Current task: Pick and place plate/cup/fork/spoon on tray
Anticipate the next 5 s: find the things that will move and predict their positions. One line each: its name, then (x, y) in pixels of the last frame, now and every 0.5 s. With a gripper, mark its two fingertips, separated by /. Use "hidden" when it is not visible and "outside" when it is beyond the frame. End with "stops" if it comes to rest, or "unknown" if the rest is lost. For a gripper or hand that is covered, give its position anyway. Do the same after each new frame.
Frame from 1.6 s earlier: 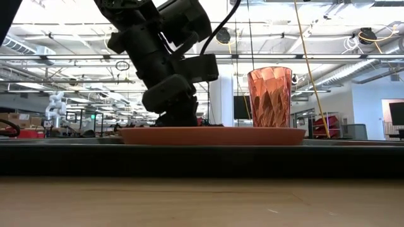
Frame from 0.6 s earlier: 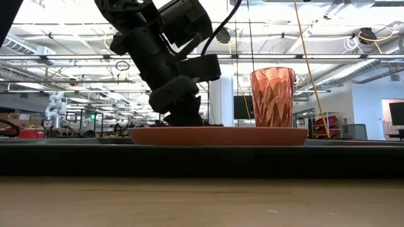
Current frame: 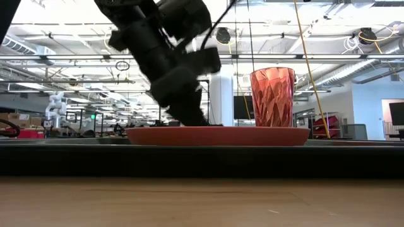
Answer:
robot's left gripper: (213, 137)/(214, 139) (200, 78)/(200, 73) (54, 102)/(54, 100) outside outside outside outside outside outside outside outside

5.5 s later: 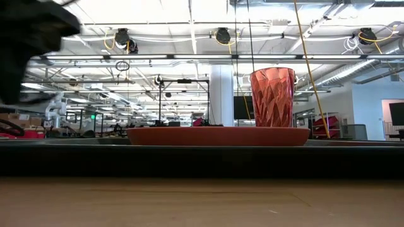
metal spoon: (25, 101) (93, 114) (103, 138) (104, 139) (105, 140) stops
robot's left gripper: (17, 105)/(18, 104) (92, 120)/(92, 120) (101, 145)/(102, 145) (102, 148)/(103, 148) (98, 151)/(104, 151) (111, 130)/(118, 129) outside outside outside outside outside
robot's right gripper: outside outside outside outside outside outside outside outside/(282, 2) outside outside outside

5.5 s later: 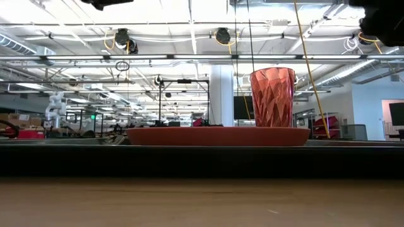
fork with pink handle: hidden hidden hidden hidden hidden hidden hidden (114, 48) (92, 70) (91, 99) (81, 118)
robot's left gripper: outside (129, 24)/(127, 22) (124, 37)/(121, 35) (123, 38)/(121, 36) (123, 38)/(121, 37) (122, 37)/(120, 35) outside outside stops
robot's right gripper: outside outside outside outside outside outside (119, 51)/(122, 54) (115, 50)/(118, 52) (87, 85)/(90, 88) (83, 94)/(89, 99) (81, 92)/(91, 102)

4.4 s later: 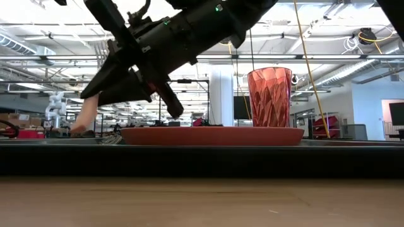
fork with pink handle: (90, 98) (86, 110) (64, 143) (64, 143) (64, 143) (64, 143) (64, 143) (64, 143) (64, 143) (62, 143) (53, 141)
robot's left gripper: outside outside outside outside (91, 55)/(87, 51) (44, 125)/(34, 125) (61, 108)/(51, 107) (50, 129)/(28, 130) (67, 137)/(29, 143) (56, 151)/(29, 157) (39, 152)/(34, 153)
robot's right gripper: (86, 98)/(89, 101) (81, 92)/(91, 102) (81, 92)/(92, 101) outside outside outside outside outside outside outside outside

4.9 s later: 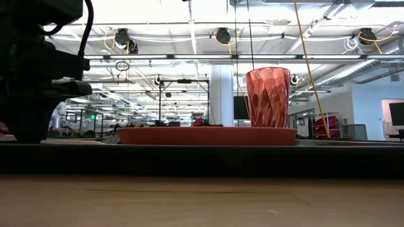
fork with pink handle: (54, 141) (52, 141) (92, 96) (42, 106) (22, 113) (47, 115) (72, 116) (90, 121) (73, 141) stops
robot's left gripper: (38, 152)/(34, 153) (33, 151)/(29, 152) (73, 105)/(70, 106) (40, 104)/(36, 105) outside (4, 128)/(0, 127) (55, 112)/(54, 111) (87, 119)/(80, 118) (86, 119)/(78, 118) (75, 118)/(67, 116) (80, 118)/(71, 116)
robot's right gripper: outside/(183, 1) outside outside outside outside outside outside stops

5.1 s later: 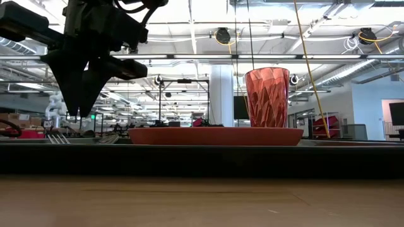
robot's left gripper: (85, 118)/(76, 116) (90, 118)/(82, 118) (91, 118)/(83, 118) (96, 118)/(88, 118) (92, 118)/(84, 118) (75, 117)/(72, 117) (86, 126)/(59, 126) (88, 139)/(66, 142) (86, 148)/(67, 151) (85, 149)/(79, 150) (73, 146)/(73, 146)

